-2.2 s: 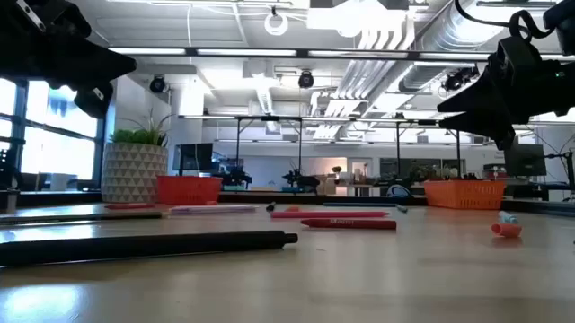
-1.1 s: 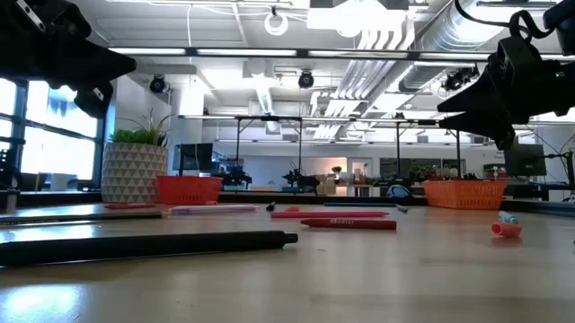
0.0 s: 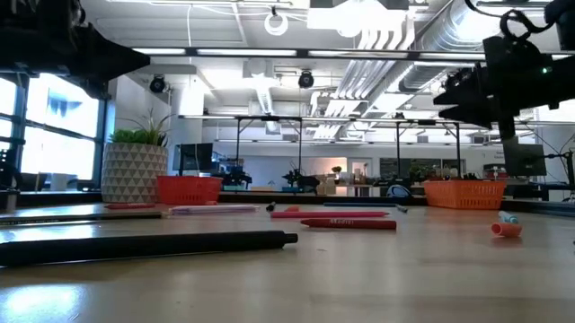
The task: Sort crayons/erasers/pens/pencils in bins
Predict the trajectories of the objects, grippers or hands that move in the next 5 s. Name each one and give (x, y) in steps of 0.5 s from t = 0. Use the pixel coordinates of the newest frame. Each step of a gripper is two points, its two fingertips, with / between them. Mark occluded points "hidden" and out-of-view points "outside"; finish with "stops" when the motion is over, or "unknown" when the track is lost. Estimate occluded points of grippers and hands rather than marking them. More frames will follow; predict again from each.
gray pen: (402, 208) (402, 208) (402, 208) (402, 208) (402, 208) (402, 208) (402, 201) (402, 191) (436, 143) (449, 165) hidden
robot's left gripper: (149, 59)/(149, 59) (150, 62)/(150, 62) (153, 74)/(153, 74) (153, 75)/(153, 75) (152, 75)/(152, 75) (151, 77)/(151, 77) (151, 77)/(151, 77) (151, 77)/(151, 77) (150, 90)/(150, 90) stops
robot's right gripper: (434, 99)/(438, 110) (401, 61)/(401, 61) (367, 105)/(368, 105) (386, 162)/(386, 162) (398, 191)/(407, 191) (396, 210)/(408, 210) (398, 211)/(399, 211) (390, 192)/(392, 192) (426, 143)/(428, 143) (440, 165)/(441, 165) (438, 183)/(439, 183)

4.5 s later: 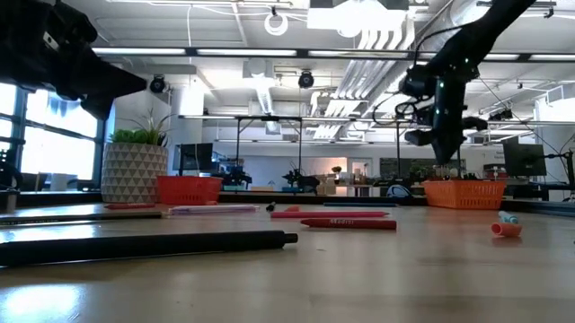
robot's left gripper: (149, 87)/(149, 87) (152, 87)/(152, 87) (153, 83)/(153, 83) (153, 66)/(153, 66) (155, 51)/(155, 51) (151, 29)/(151, 29) (150, 25)/(150, 25) (174, 65)/(174, 65) (198, 111)/(198, 111) (217, 162)/(218, 162) (214, 205)/(217, 208)
robot's right gripper: (440, 165)/(441, 165) (438, 183)/(439, 183) (439, 182)/(447, 179) (437, 159)/(440, 158) (399, 119)/(399, 119) (381, 109)/(381, 109) (370, 101)/(370, 101) (336, 92)/(336, 92) (302, 82)/(302, 82) (292, 63)/(292, 63) (273, 71)/(273, 71)

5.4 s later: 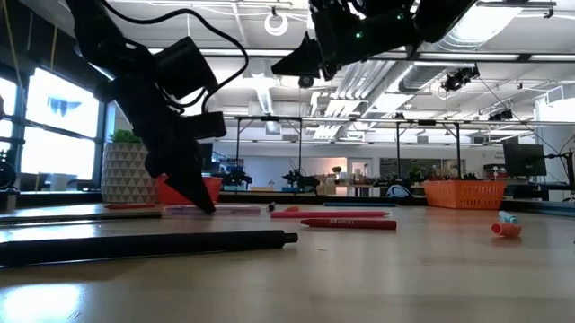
lavender pen: (212, 210) (191, 204) (191, 152) (216, 57) (229, 9) (246, 6) (273, 6) (278, 8) (271, 7) hidden hidden
robot's left gripper: (214, 214)/(214, 215) (200, 203)/(200, 203) (204, 161)/(203, 161) (225, 57)/(224, 56) (246, 5)/(246, 4) outside outside (292, 6)/outside (253, 13)/outside (225, 45)/(221, 40) (221, 49)/(221, 49)
robot's right gripper: (272, 70)/(272, 70) (286, 58)/(286, 58) (290, 71)/(290, 71) (319, 39)/(319, 40) outside outside outside outside outside (320, 4)/(320, 5) (534, 5)/(534, 6)

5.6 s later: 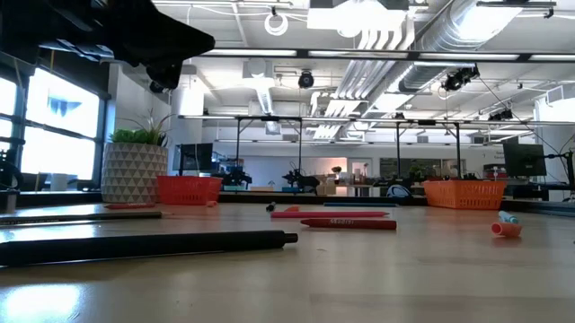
dark olive pencil: (77, 218) (77, 218) (77, 218) (77, 218) (77, 218) (77, 218) (77, 218) (77, 218) (79, 217) (118, 190) (165, 157)
robot's left gripper: (221, 49)/(221, 49) (221, 50)/(221, 50) (218, 65)/(218, 65) (205, 85)/(205, 85) (198, 96)/(198, 96) (196, 103)/(196, 103) (145, 144)/(143, 143) (158, 192)/(156, 195) (159, 220)/(158, 222) (163, 218)/(162, 218) (204, 176)/(204, 177)
robot's right gripper: outside outside outside (475, 81)/(475, 81) (339, 65)/(339, 65) (321, 81)/(321, 81) (330, 106)/(330, 106) (334, 100)/(334, 100) (342, 93)/(342, 93) stops

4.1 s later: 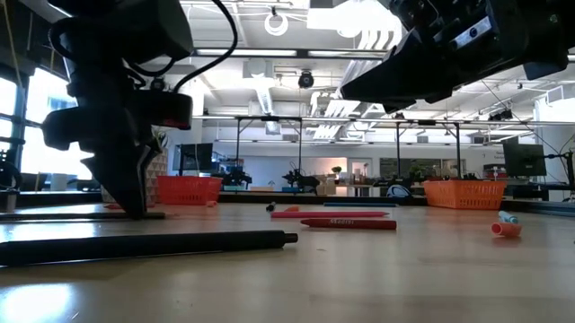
dark olive pencil: (80, 216) (127, 183) (174, 151) (209, 128) (204, 152) (195, 169) hidden hidden hidden hidden hidden
robot's left gripper: (158, 222)/(157, 224) (174, 209)/(174, 209) (212, 161)/(212, 161) (236, 108)/(237, 108) (220, 128)/(221, 128) (206, 149)/(207, 149) (206, 159)/(207, 159) (205, 155)/(210, 156) (228, 107)/(230, 107) (262, 51)/(262, 51) (258, 77)/(258, 77)
robot's right gripper: (343, 93)/(343, 93) (343, 94)/(343, 94) (347, 88)/(347, 88) (352, 83)/(352, 83) (349, 83)/(349, 83) (344, 106)/(344, 106) (345, 106)/(345, 106) (348, 115)/(348, 115) (350, 130)/(350, 130) (373, 152)/(373, 152) (420, 116)/(409, 118)

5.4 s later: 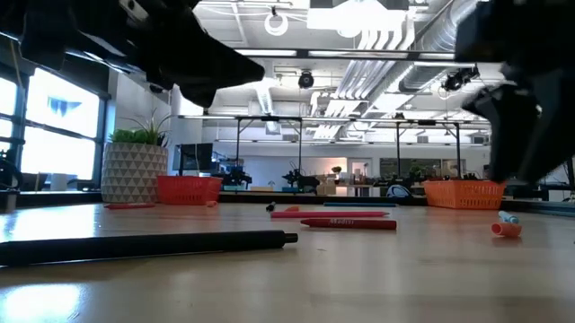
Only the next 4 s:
orange cap eraser: (506, 230) (481, 209) (456, 189) (404, 110) (362, 39) hidden hidden (355, 5) (228, 15)
robot's left gripper: (275, 84)/(275, 84) (272, 74)/(272, 74) (273, 70)/(273, 69) (334, 61)/(334, 46) (361, 54)/(367, 39) (369, 25)/(373, 2) (384, 3)/outside (384, 7)/(384, 7) outside
robot's right gripper: (524, 185)/(497, 184) (521, 232)/(501, 230) (506, 233)/(504, 232) (384, 82)/(384, 82) (376, 20)/(376, 20) outside outside outside outside/(359, 21)

